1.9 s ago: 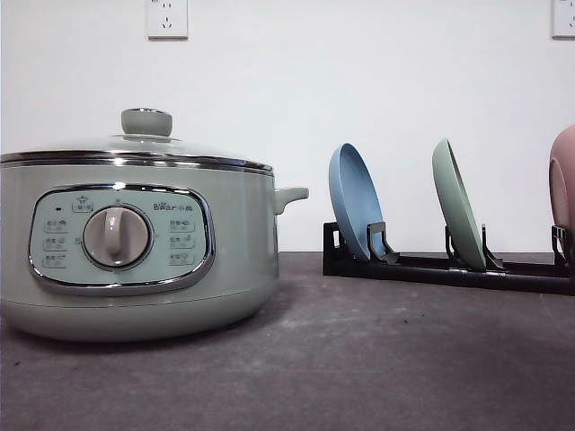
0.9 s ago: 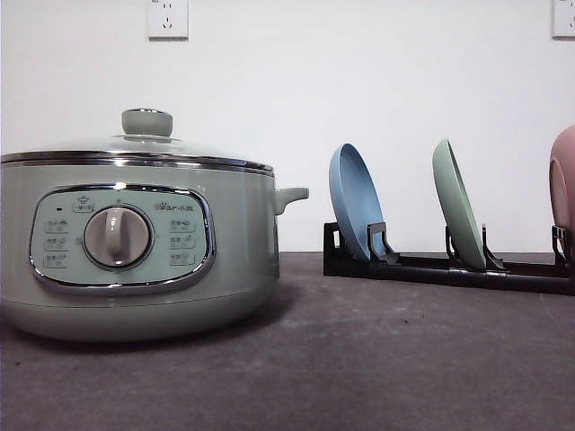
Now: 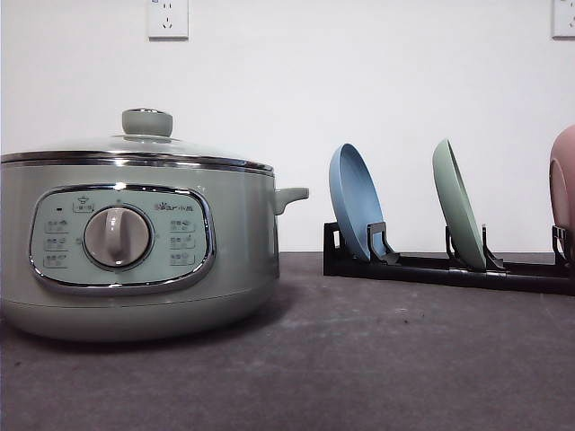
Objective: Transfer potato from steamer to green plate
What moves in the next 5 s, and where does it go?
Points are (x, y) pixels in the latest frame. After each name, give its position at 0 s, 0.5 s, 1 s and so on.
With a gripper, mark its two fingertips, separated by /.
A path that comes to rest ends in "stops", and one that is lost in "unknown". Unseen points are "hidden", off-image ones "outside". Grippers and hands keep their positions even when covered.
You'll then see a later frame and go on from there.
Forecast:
green plate: (459, 205) (459, 205) (459, 205) (459, 205) (459, 205) (459, 205) (458, 206) (451, 166) (456, 72) (482, 63) (463, 170)
right gripper: outside outside outside (440, 78)/(485, 103) (422, 136)/(458, 154) (432, 146)/(451, 151) (435, 150)/(442, 151) (425, 110)/(432, 110) (420, 9)/(428, 9) outside (402, 124)/(415, 117)

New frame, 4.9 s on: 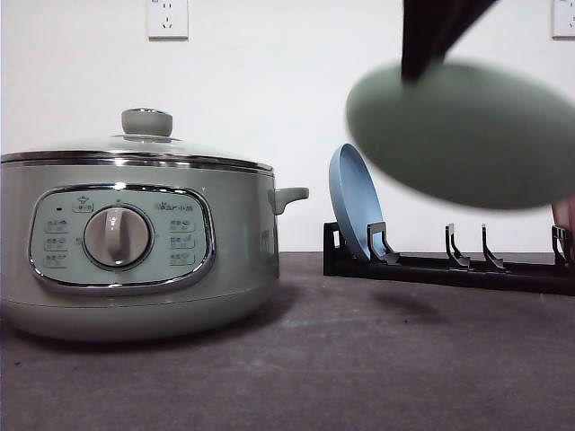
green plate: (470, 135) (445, 268) (435, 330) (433, 348) stops
right gripper: (409, 81)/(422, 74) (385, 245)/(394, 235) (373, 362)/(391, 335) (332, 234)/(369, 221) outside outside outside outside outside outside outside

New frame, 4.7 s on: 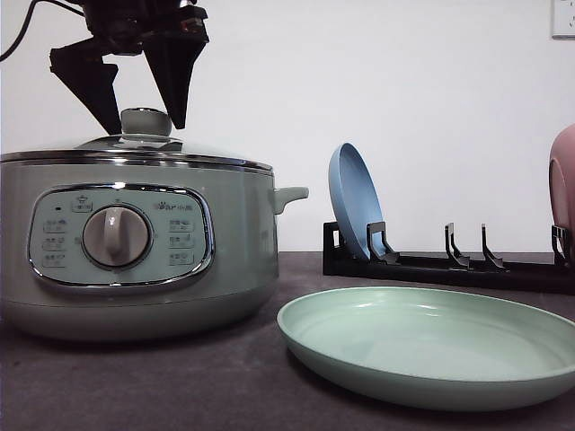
glass steamer lid: (137, 146) (137, 146) (137, 146) (134, 134) (100, 87) (35, 28) (13, 21) stops
left gripper: (117, 136)/(181, 128) (121, 135)/(174, 129) (124, 134)/(168, 129) (121, 118)/(161, 113) (114, 95)/(155, 90) outside outside outside outside outside outside
right gripper: outside outside outside outside outside outside outside (180, 0)/(231, 35) (121, 104)/(190, 138) (119, 155)/(192, 182) (118, 196)/(191, 215)

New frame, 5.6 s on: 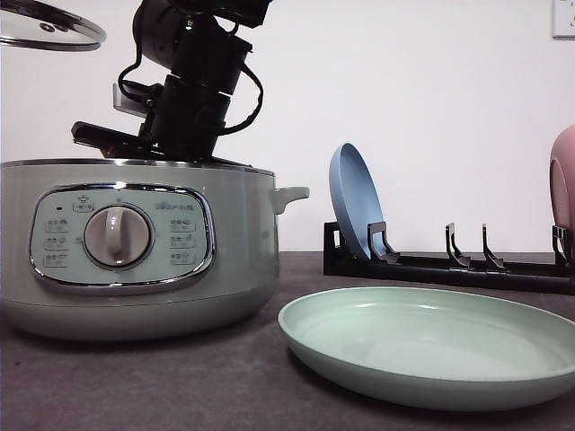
glass steamer lid: (14, 22) (14, 22) (17, 20) (23, 17) (38, 11) (60, 7) (84, 4) (109, 6) (129, 59) (130, 97) (130, 127)
orange-brown potato: hidden (170, 119) (271, 11) (400, 38) (420, 180) (435, 272) (435, 315) stops
left gripper: outside outside outside outside outside outside outside outside outside (112, 65)/(156, 64) (120, 102)/(162, 103)
right gripper: (128, 214)/(180, 225) (138, 126)/(195, 125) outside (380, 47)/(445, 36) (380, 180)/(445, 167) (393, 268)/(457, 254) (389, 292)/(452, 283) (366, 133)/(429, 149) (412, 6)/(474, 33) (427, 0)/(487, 26) (429, 0)/(490, 24)

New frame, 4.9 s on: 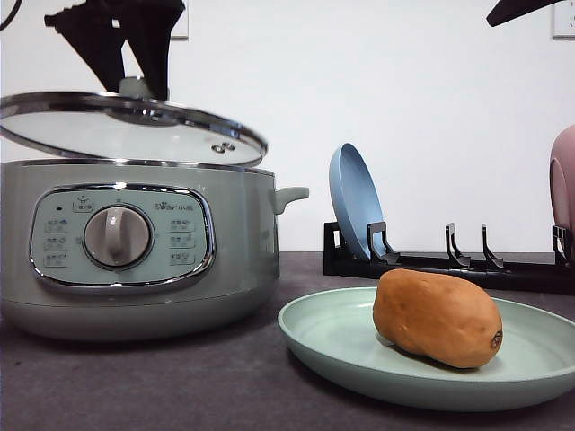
glass steamer lid: (130, 125) (131, 135) (138, 141) (139, 146) stops
left gripper: (119, 99)/(162, 100) (120, 113)/(163, 114) (127, 124)/(169, 122) (128, 133)/(167, 129) (119, 130)/(181, 122) (106, 44)/(167, 20) outside outside outside outside outside
right gripper: (429, 0)/(490, 24) (429, 0)/(490, 24) (429, 0)/(490, 24) (429, 0)/(490, 24) (431, 0)/(491, 26) (437, 11)/(493, 39) (484, 56)/(492, 64) (474, 40)/(485, 50) (468, 31)/(481, 42) stops

